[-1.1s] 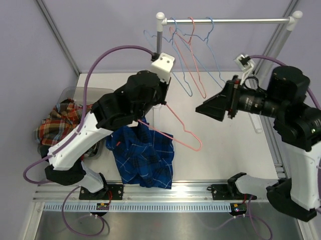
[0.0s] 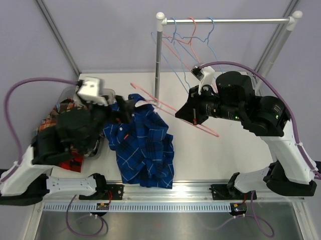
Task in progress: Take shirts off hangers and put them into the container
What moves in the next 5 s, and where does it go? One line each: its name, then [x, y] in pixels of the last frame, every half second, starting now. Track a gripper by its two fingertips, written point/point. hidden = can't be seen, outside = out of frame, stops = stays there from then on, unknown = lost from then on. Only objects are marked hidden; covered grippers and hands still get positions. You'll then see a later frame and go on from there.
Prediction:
pink wire hanger: [177, 110] [226, 89] [251, 74] [246, 59] [234, 54] [226, 58] [228, 55] [224, 58] stops
blue plaid shirt: [141, 143] [143, 146] [143, 147] [143, 147] [143, 147] [143, 147] [146, 151] [148, 155] [144, 146] [105, 84] [74, 74]
robot's left gripper: [109, 96]/[133, 100] [102, 114]/[125, 113] [108, 114]/[128, 111] [113, 113]/[132, 111] [107, 117]/[126, 114] [112, 119]/[130, 116] [128, 135]/[144, 132] [138, 145]/[154, 145] [144, 141]/[144, 141] [99, 70]/[100, 70] [48, 51]/[49, 51]
robot's right gripper: [177, 113]/[177, 113] [226, 90]/[226, 90] [254, 84]/[254, 84] [243, 61]/[243, 61] [234, 53]/[234, 53] [231, 65]/[243, 70] [234, 70]/[252, 74] [234, 80]/[253, 82] [235, 93]/[253, 92] [234, 98]/[252, 96] [228, 99]/[245, 96]

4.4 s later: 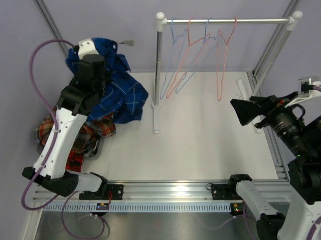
blue plaid shirt: [109, 85] [77, 75] [50, 68] [44, 73] [43, 87] [65, 103] [70, 119] [76, 118] [78, 117] [77, 119] [76, 118]
robot's left gripper: [103, 73]/[104, 73] [54, 51]/[54, 51] outside outside [7, 48]/[7, 48] [72, 88]/[73, 88] [60, 114]/[60, 114] [76, 109]/[77, 109] [80, 115]/[80, 114] [72, 121]/[82, 107] [60, 114]/[72, 98]
robot's right gripper: [234, 98]/[252, 96] [229, 99]/[246, 96] [216, 103]/[231, 97] [199, 104]/[213, 97] [201, 107]/[215, 99] [207, 111]/[221, 101] [210, 114]/[224, 103] stops

